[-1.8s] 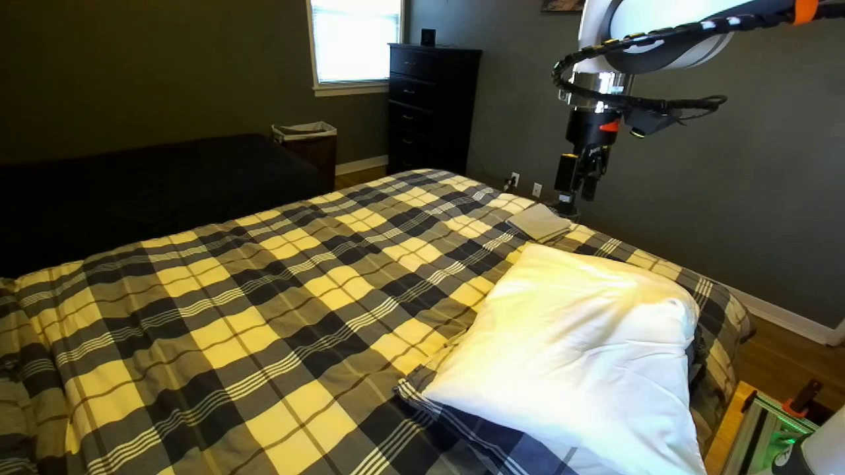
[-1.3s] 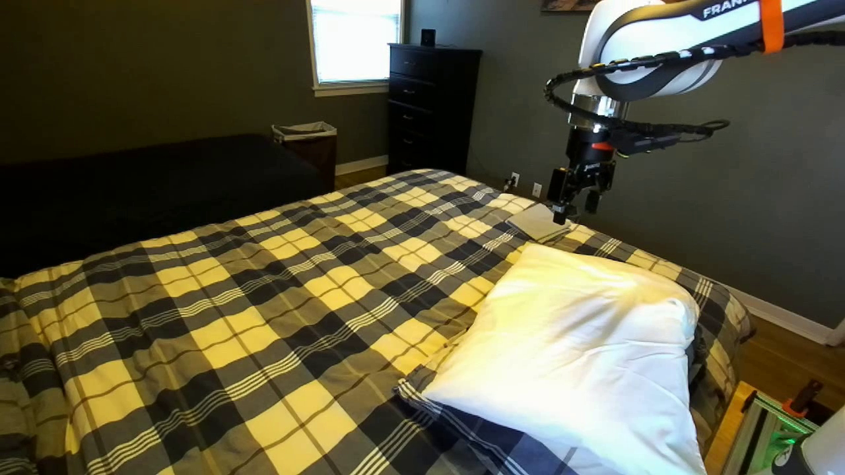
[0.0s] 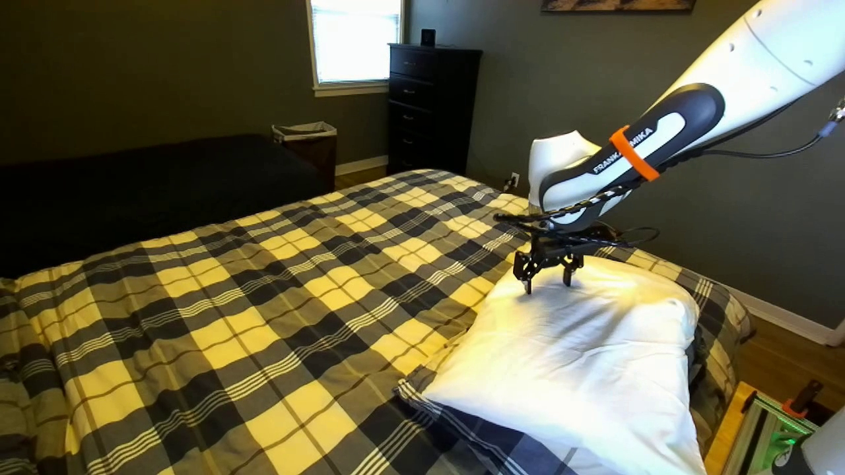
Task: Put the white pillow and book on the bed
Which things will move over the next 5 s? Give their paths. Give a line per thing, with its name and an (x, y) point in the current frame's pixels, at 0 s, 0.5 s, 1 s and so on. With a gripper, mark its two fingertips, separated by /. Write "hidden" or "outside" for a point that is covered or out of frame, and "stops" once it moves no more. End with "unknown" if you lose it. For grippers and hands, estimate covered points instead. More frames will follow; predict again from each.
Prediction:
white pillow: (585, 355) (585, 356) (585, 358) (584, 358) (578, 339) (556, 301) (526, 262) (504, 239) (483, 219) (461, 202) (446, 217)
gripper: (565, 283)/(530, 291) (561, 295)/(529, 305) (556, 296)/(543, 300) (554, 293)/(552, 294) (559, 258)/(558, 258) (561, 217)/(559, 217) (550, 175)/(548, 174) (535, 147)/(533, 147) (518, 135)/(517, 134) (502, 120)/(500, 119) (474, 143)/(473, 143)

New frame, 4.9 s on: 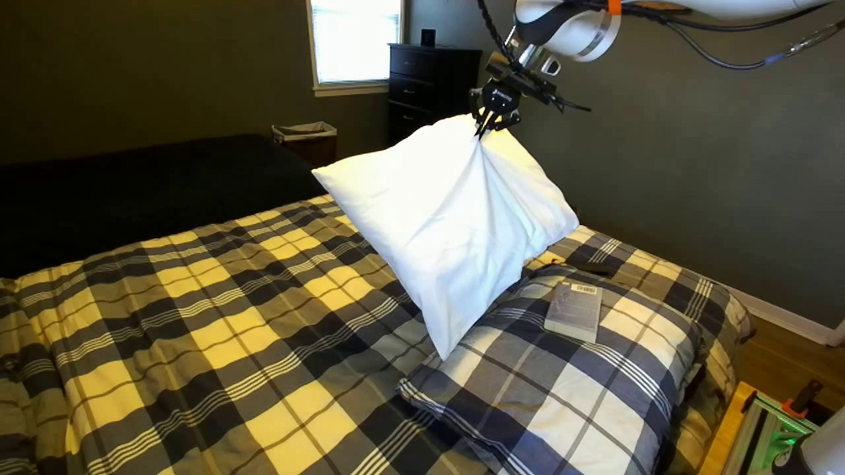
white pillow: (450, 215) (422, 226) (416, 231) (411, 277) stops
gripper: (478, 140)/(476, 140) (454, 157)/(452, 157) (442, 168)/(441, 167) (450, 162)/(433, 155) (496, 164)/(460, 157) (533, 198)/(496, 203) (569, 250)/(532, 263) (582, 278)/(547, 293) (581, 277)/(546, 293) (573, 289)/(540, 307) (567, 300)/(536, 320)

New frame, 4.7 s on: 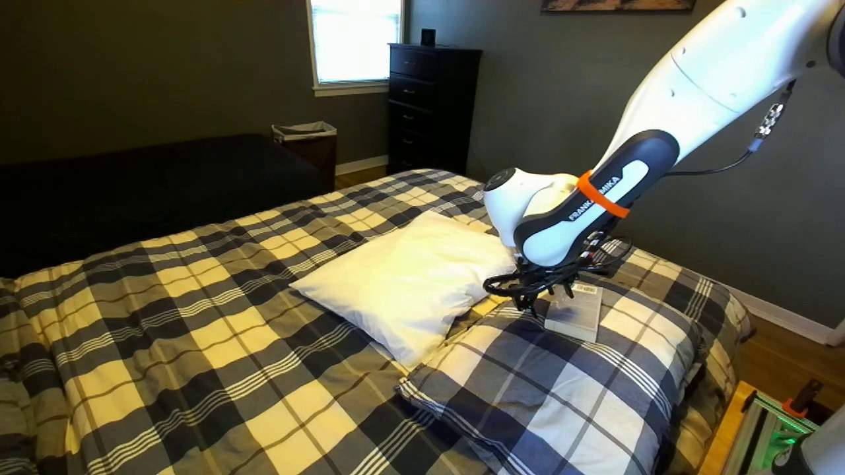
grey paperback book: (574, 310) (575, 310) (577, 311) (591, 297) (605, 283) (619, 269) (628, 260) (637, 256) (655, 239) (663, 240) (667, 254)
gripper: (569, 295)/(536, 314) (571, 302)/(541, 323) (577, 304)/(552, 324) (581, 300)/(570, 309) (593, 282)/(582, 289) (618, 252)/(605, 257) (629, 243)/(616, 247) (637, 242)/(624, 247) (655, 227)/(643, 230) (664, 230)/(652, 232) (667, 244)/(656, 246)

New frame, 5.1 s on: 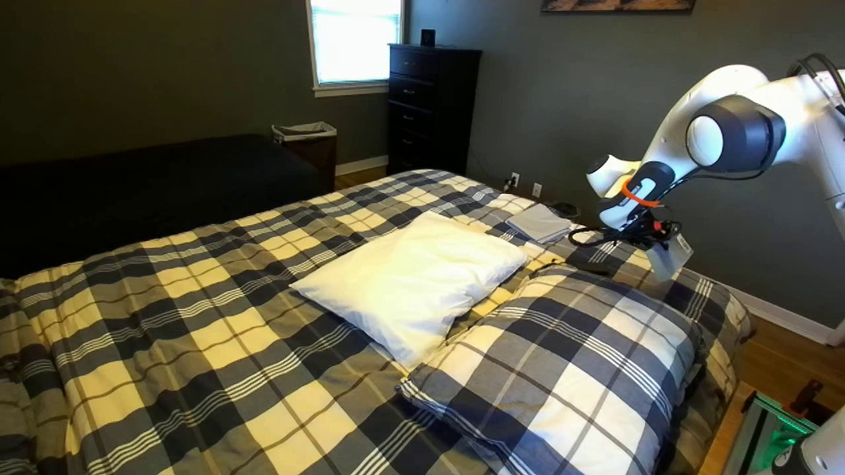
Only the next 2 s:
grey paperback book: (668, 256) (660, 270) (645, 280) stops
gripper: (667, 246)/(656, 248) (660, 264)/(650, 265) (660, 263)/(639, 264) (670, 224)/(639, 223) (679, 209)/(646, 208)

